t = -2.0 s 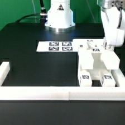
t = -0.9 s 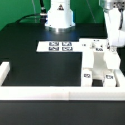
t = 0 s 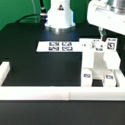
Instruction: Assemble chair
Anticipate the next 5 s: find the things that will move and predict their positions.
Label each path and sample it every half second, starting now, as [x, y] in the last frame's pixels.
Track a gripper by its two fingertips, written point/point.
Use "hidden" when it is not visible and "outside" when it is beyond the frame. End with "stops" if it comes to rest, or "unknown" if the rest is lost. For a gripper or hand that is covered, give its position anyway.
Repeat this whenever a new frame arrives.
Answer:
white chair assembly: [99, 60] [99, 60] [99, 60] [99, 60] [100, 60] [100, 60] [101, 60] [101, 60] [101, 60] [98, 61] [98, 61]
white tagged cube nut: [112, 45] [112, 45] [112, 45] [112, 44] [113, 44] [113, 44] [114, 44] [115, 44] [115, 45] [110, 46] [110, 46]
gripper: [107, 41]/[124, 49] [105, 44]/outside [102, 46]/[124, 46] [108, 46]/[117, 46] [108, 46]/[118, 47] [108, 45]/[117, 47] [109, 45]/[117, 48] [111, 45]/[117, 48] [114, 44]/[117, 48] [114, 43]/[118, 51] [110, 43]/[122, 52]

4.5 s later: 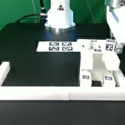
white chair assembly: [98, 61] [98, 61] [98, 61] [98, 61] [99, 61] [99, 61] [99, 61] [100, 61] [101, 61] [102, 61] [102, 61]
white tagged cube nut: [110, 46] [110, 46] [110, 46] [110, 46] [111, 46] [112, 46] [112, 45] [112, 45] [113, 45] [114, 45] [115, 45]
gripper: [114, 43]/[118, 51] [110, 43]/[122, 52] [104, 44]/[124, 50] [101, 46]/[123, 49] [104, 47]/[119, 49] [107, 47]/[116, 48] [107, 47]/[116, 49] [109, 46]/[116, 49] [110, 46]/[116, 49] [114, 46]/[116, 50] [115, 46]/[116, 50]

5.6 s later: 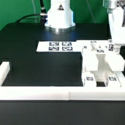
white chair assembly: [101, 62] [101, 62] [101, 62] [100, 62] [100, 62] [99, 62] [99, 62] [99, 61] stops
gripper: [114, 45]/[116, 51] [110, 44]/[119, 52] [105, 44]/[123, 51] [103, 45]/[124, 50] [101, 46]/[123, 48] [107, 47]/[116, 48] [107, 47]/[116, 49] [108, 46]/[116, 49] [110, 46]/[116, 50] [106, 44]/[121, 52] [103, 45]/[124, 51]

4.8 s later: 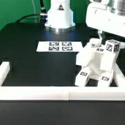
white chair assembly: [99, 61] [99, 61] [99, 61] [99, 61] [98, 60] [98, 60] [99, 60] [103, 59] [105, 58] [106, 57] [106, 57]
white tagged cube nut: [113, 46] [113, 46] [113, 46] [113, 46] [112, 46] [112, 46] [112, 46] [113, 46] [114, 46] [115, 46] [115, 46]
gripper: [106, 44]/[124, 51] [102, 46]/[124, 50] [103, 48]/[124, 48] [103, 49]/[122, 47] [107, 49]/[115, 48] [107, 49]/[116, 49] [107, 48]/[116, 50] [109, 47]/[117, 50] [112, 47]/[118, 51] [115, 47]/[117, 51] [116, 47]/[116, 51]

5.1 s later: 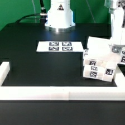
white chair assembly: [106, 57] [108, 58] [109, 59] [109, 59] [109, 59] [109, 59] [106, 59] [103, 60] [100, 60] stops
white tagged cube nut: [116, 46] [122, 49] [124, 50] [124, 50] [124, 50] [124, 50] [119, 49] [114, 48] [110, 48] stops
gripper: [116, 47]/[116, 51] [116, 47]/[117, 52] [114, 45]/[118, 54] [114, 42]/[123, 50] [114, 41]/[124, 48] [110, 38]/[119, 45] [105, 35]/[114, 41] [95, 43]/[103, 50] [88, 46]/[97, 54] [86, 39]/[102, 43] [83, 39]/[104, 42]

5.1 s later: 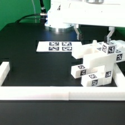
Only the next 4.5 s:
gripper: [83, 39]/[105, 42] [80, 39]/[103, 39] [81, 32]/[102, 32] [82, 31]/[102, 31] [83, 32]/[101, 31] [82, 34]/[100, 33] [77, 39]/[95, 40] [72, 41]/[89, 43] [74, 47]/[91, 49] [76, 50]/[92, 52]

